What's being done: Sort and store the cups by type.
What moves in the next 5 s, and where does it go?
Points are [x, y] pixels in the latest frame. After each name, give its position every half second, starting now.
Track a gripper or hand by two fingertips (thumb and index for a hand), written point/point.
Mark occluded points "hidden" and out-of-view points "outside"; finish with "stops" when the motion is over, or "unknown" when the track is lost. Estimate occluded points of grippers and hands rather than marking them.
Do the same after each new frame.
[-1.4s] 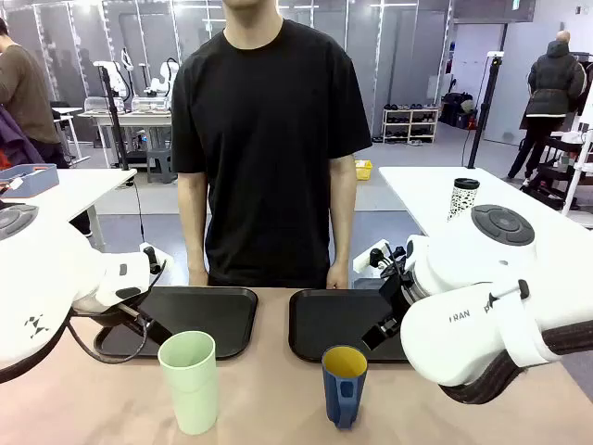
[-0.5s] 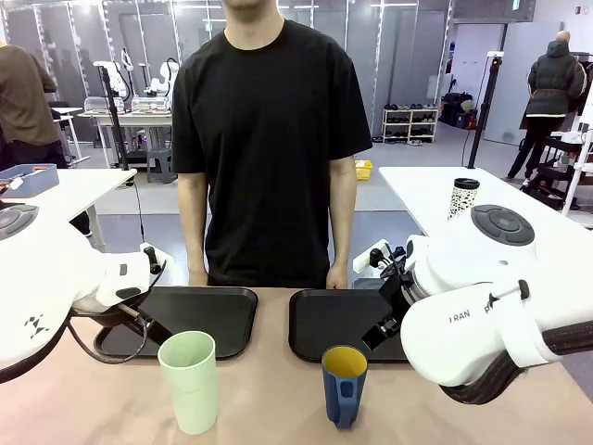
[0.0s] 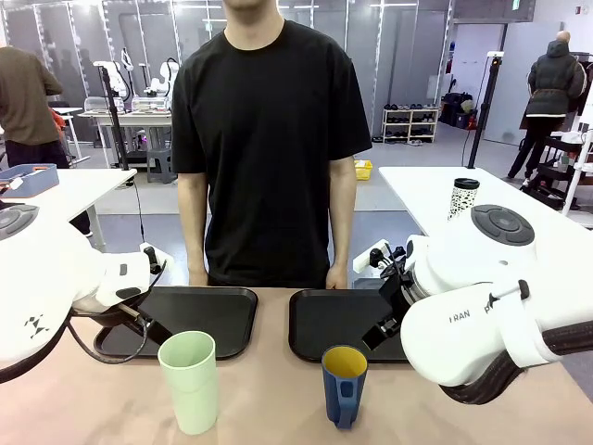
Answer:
hand on the left: [206, 291]/[199, 300] [206, 291]/[199, 300] [206, 291]/[199, 300] [206, 291]/[199, 300] [206, 291]/[199, 300] [206, 291]/[199, 300] [206, 291]/[199, 300] [206, 291]/[199, 300] [207, 281]/[201, 287] [181, 146]/[166, 131] [202, 197]/[180, 209]
hand on the right: [329, 289]/[336, 298] [329, 289]/[336, 298] [328, 289]/[336, 298] [328, 289]/[335, 298] [328, 289]/[335, 298] [327, 289]/[335, 298] [327, 289]/[335, 298] [327, 289]/[335, 298] [327, 289]/[335, 298] [326, 288]/[334, 295] [322, 281]/[327, 288]
robot's left gripper: [168, 343]/[139, 323] [168, 343]/[139, 323] [168, 343]/[139, 323] [170, 300]/[139, 282] [187, 253]/[154, 230] [189, 257]/[156, 231] [136, 277]/[107, 255] [93, 299]/[63, 284] [100, 298]/[70, 285] stops
robot's right gripper: [400, 320]/[369, 343] [400, 320]/[369, 343] [400, 320]/[369, 343] [423, 266]/[388, 289] [427, 216]/[384, 245] [428, 210]/[385, 242] [469, 242]/[431, 268] [486, 284]/[452, 306] [483, 280]/[448, 299] stops

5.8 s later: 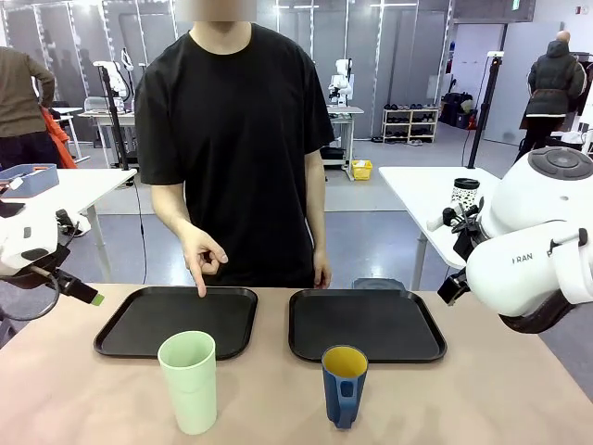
hand on the right: [317, 283]/[322, 289] [330, 286]/[337, 293] [341, 289]/[348, 297] stops
robot's left gripper: [99, 300]/[71, 285] [61, 325]/[60, 290] [43, 342]/[68, 303] [45, 343]/[68, 303] [75, 347]/[94, 308] [120, 369]/[137, 329] [117, 401]/[139, 359] [119, 393]/[141, 352] [120, 405]/[145, 363] [139, 365]/[161, 328] [140, 348]/[161, 314]

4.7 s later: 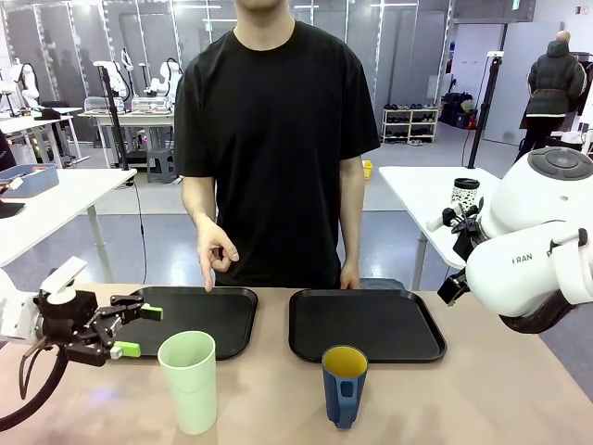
hand on the left: [236, 259]/[208, 290] [237, 260]/[208, 291] [236, 261]/[208, 292] [236, 261]/[208, 292] [237, 261]/[209, 292] [239, 261]/[211, 292] [241, 261]/[213, 292] [240, 261]/[212, 292] [239, 261]/[212, 292] [233, 264]/[211, 291] [212, 277]/[207, 285]
robot's left gripper: [141, 352]/[162, 317] [140, 348]/[161, 314] [141, 350]/[163, 316] [148, 364]/[174, 330] [158, 375]/[185, 342] [163, 389]/[193, 355] [169, 396]/[200, 363] [179, 407]/[212, 373] [189, 406]/[223, 372] [197, 399]/[220, 377] [187, 402]/[220, 374]

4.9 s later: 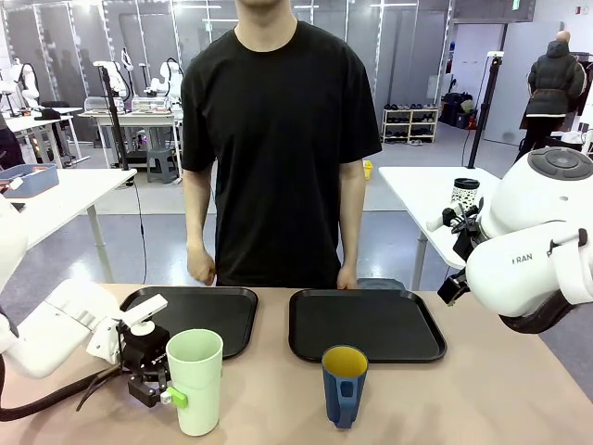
light green cup: [196, 381] [176, 358] [157, 335] [138, 312] [140, 313] [140, 313] [140, 313] [141, 313] [184, 284] [246, 263] [278, 260]
hand on the left: [212, 276]/[208, 285] [212, 281]/[207, 289] [212, 285]/[207, 293] [212, 289]/[207, 298] [211, 289]/[205, 298] [206, 289]/[200, 298] [199, 289]/[194, 298] [194, 289]/[188, 299] [202, 289]/[197, 299] [209, 289]/[203, 298] [211, 289]/[205, 298]
hand on the right: [339, 288]/[347, 296] [338, 288]/[346, 296] [337, 288]/[345, 296] [336, 288]/[344, 296] [323, 234]/[335, 243] [309, 222]/[325, 246] [302, 240]/[320, 272] [298, 242]/[315, 273] [301, 243]/[318, 276] stops
robot's left gripper: [188, 404]/[220, 375] [178, 367]/[207, 338] [146, 333]/[172, 304] [137, 333]/[163, 303] [139, 334]/[165, 304] [139, 334]/[165, 304] [139, 334]/[165, 304] [140, 334]/[166, 304] [180, 305]/[202, 276] [249, 278]/[264, 255] [292, 274]/[305, 253]

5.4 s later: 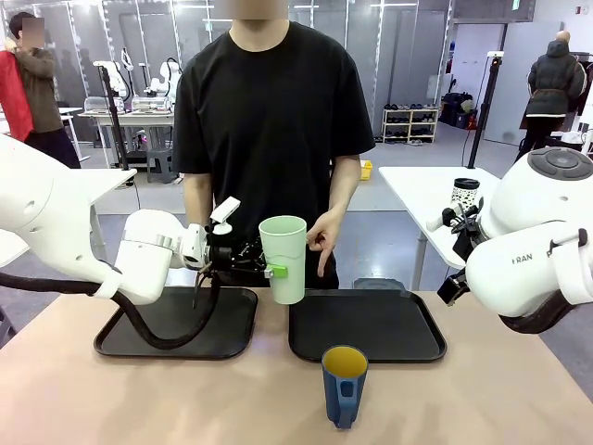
light green cup: [284, 259] [294, 258] [318, 259] [337, 268] [342, 275] [343, 283] [342, 290] [342, 294] stops
hand on the right: [305, 242]/[320, 275] [304, 242]/[319, 275] [304, 242]/[319, 275] [303, 242]/[318, 275] [303, 243]/[317, 274] [302, 243]/[317, 271] [301, 242]/[316, 270] [302, 242]/[316, 272] [302, 242]/[317, 273] [318, 261]/[328, 283] [337, 286]/[344, 295]
robot's left gripper: [289, 273]/[301, 253] [299, 273]/[309, 252] [331, 273]/[337, 251] [344, 280]/[348, 258] [354, 287]/[355, 267] [352, 297]/[352, 278] [350, 303]/[351, 285] [350, 307]/[351, 289] [348, 310]/[350, 289] [345, 312]/[347, 290] [337, 310]/[339, 289]

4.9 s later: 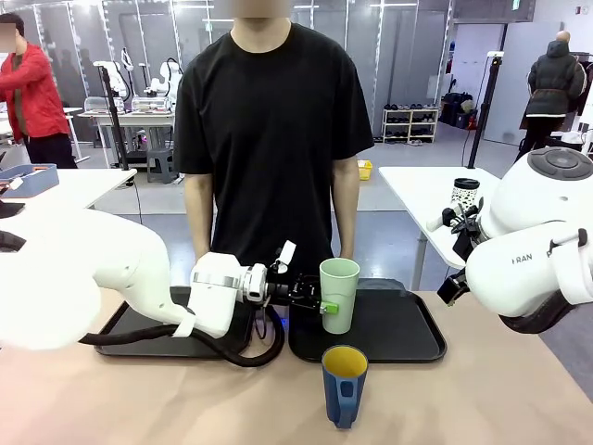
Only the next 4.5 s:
hand on the left: [213, 289]/[207, 298] [213, 289]/[207, 298] [214, 289]/[208, 298] [214, 289]/[208, 298] [214, 289]/[208, 298] [215, 289]/[208, 298] [215, 289]/[209, 297] [212, 288]/[207, 296] [200, 286]/[194, 295] [194, 287]/[189, 296]
hand on the right: [337, 286]/[344, 295] [338, 286]/[345, 296] [338, 286]/[345, 296] [338, 286]/[345, 296] [338, 286]/[345, 296] [335, 282]/[342, 293] [327, 217]/[338, 226] [336, 49]/[361, 42] [311, 176]/[339, 204] [298, 230]/[327, 273]
robot's left gripper: [339, 310]/[341, 289] [324, 313]/[327, 291] [306, 313]/[309, 289] [297, 310]/[298, 286] [297, 312]/[298, 288] [295, 313]/[297, 288] [243, 326]/[247, 296] [169, 349]/[177, 316] [139, 343]/[146, 311] [114, 358]/[124, 328]

